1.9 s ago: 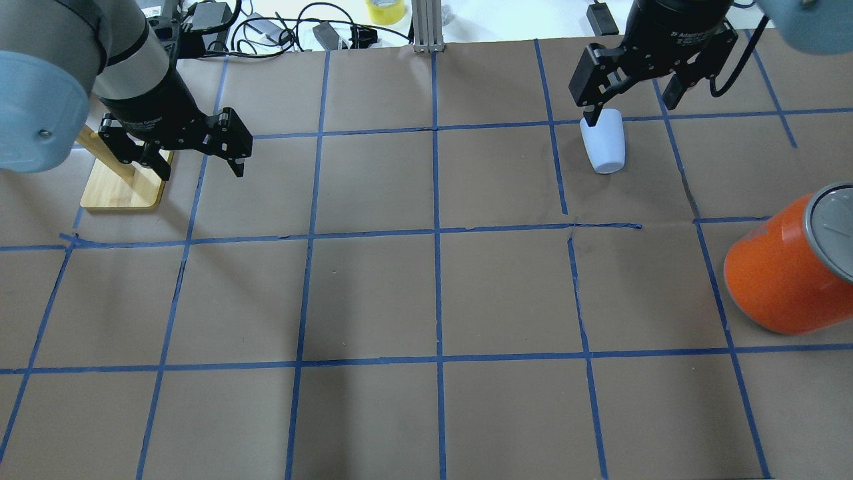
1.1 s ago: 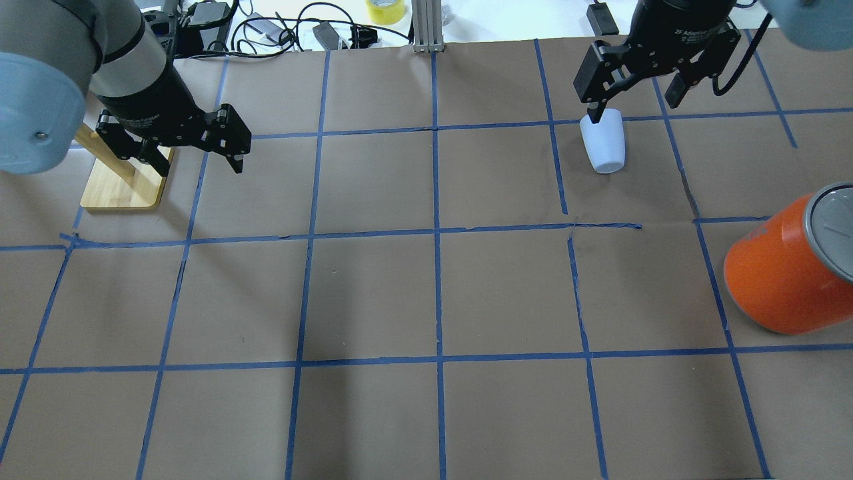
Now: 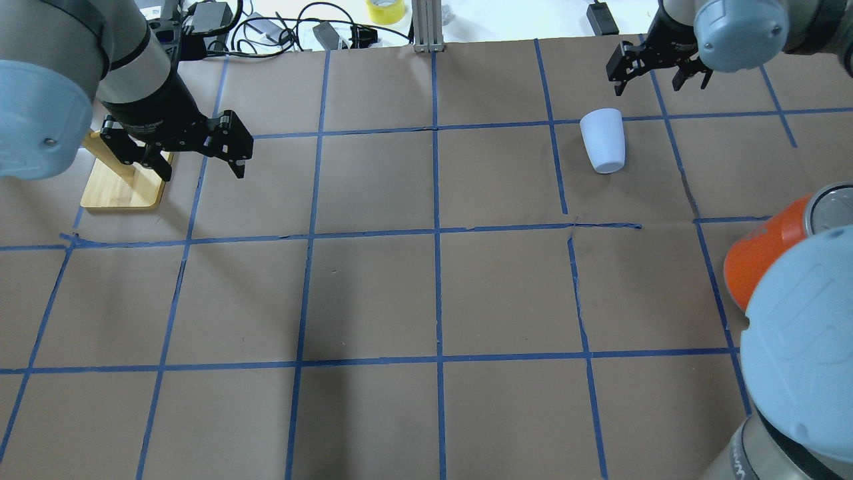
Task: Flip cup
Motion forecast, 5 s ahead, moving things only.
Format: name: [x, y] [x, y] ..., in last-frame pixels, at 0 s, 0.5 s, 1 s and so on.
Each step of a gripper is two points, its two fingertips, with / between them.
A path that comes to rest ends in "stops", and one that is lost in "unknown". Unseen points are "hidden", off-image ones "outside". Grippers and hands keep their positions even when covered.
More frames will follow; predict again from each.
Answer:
pale blue cup: [604, 141] [604, 141] [604, 141] [604, 141] [604, 141] [604, 141] [594, 136] [545, 127] [478, 145] [439, 156] hidden
robot's left gripper: [173, 177]/[239, 173] [173, 176]/[240, 172] [173, 174]/[240, 170] [173, 174]/[240, 170] [173, 174]/[239, 170] [173, 174]/[239, 171] [171, 174]/[237, 170] [168, 173]/[235, 170] [164, 172]/[231, 168] [158, 166]/[225, 164] [158, 164]/[225, 161]
robot's right gripper: [619, 91]/[672, 87] [596, 106]/[644, 102] [588, 121]/[633, 117] [583, 132]/[627, 129] [580, 136]/[623, 133] [585, 134]/[614, 132] [589, 126]/[602, 125] [526, 116]/[539, 112] [448, 138]/[460, 130] [410, 159]/[418, 147] [388, 194]/[389, 181]

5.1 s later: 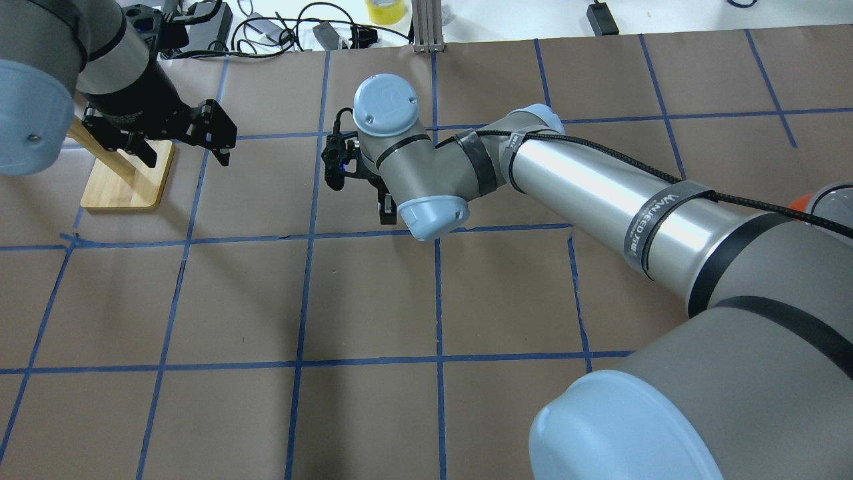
robot's left gripper: [157, 163]/[224, 161] [157, 163]/[224, 160] [160, 167]/[226, 165] [160, 168]/[227, 165] [162, 169]/[228, 166] [165, 173]/[230, 171] [160, 173]/[225, 170] [221, 180]/[275, 170] [298, 184]/[339, 169] [341, 199]/[380, 185] [357, 212]/[395, 198]
robot's right gripper: [389, 203]/[389, 189] [392, 214]/[391, 200] [393, 218]/[392, 204] [389, 219]/[389, 206] [388, 226]/[387, 204] [387, 233]/[385, 189] [420, 193]/[423, 146] [505, 152]/[520, 103] [559, 126]/[588, 75] [570, 118]/[614, 75] [585, 117]/[644, 86]

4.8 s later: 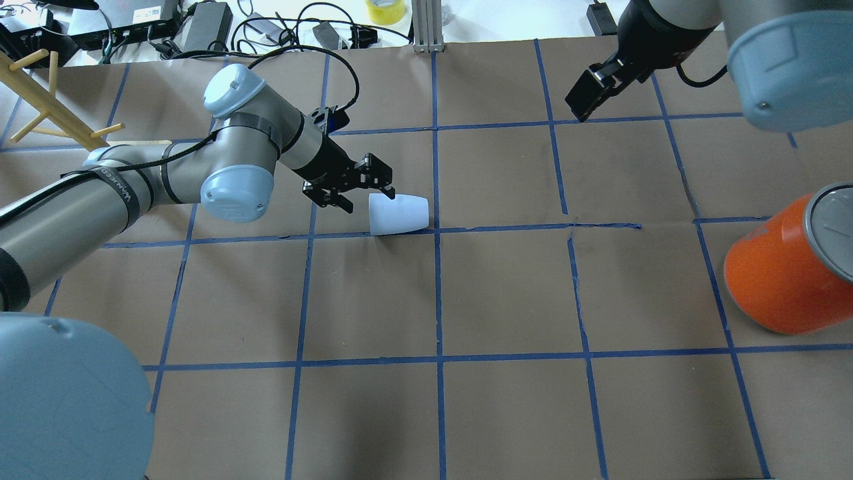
pale blue cup: [399, 213] [392, 214] [379, 207] [354, 184] [326, 161] [283, 144] [255, 143] [256, 149] stops
robot's left gripper: [353, 209]/[392, 195] [367, 214]/[402, 200] [380, 209]/[397, 202] [383, 178]/[386, 176] [348, 158]/[349, 158] [307, 144]/[308, 144] [275, 146]/[277, 146] [276, 152]/[277, 152] [264, 154]/[288, 151] [239, 137]/[286, 132] [189, 116]/[248, 111]
robot's right gripper: [580, 114]/[634, 79] [596, 123]/[663, 101] [605, 131]/[678, 119] [599, 132]/[672, 123] [600, 133]/[673, 123] [602, 145]/[676, 138] [607, 128]/[682, 123] [600, 127]/[674, 124] [606, 129]/[681, 124] [628, 127]/[707, 117] [630, 127]/[709, 111]

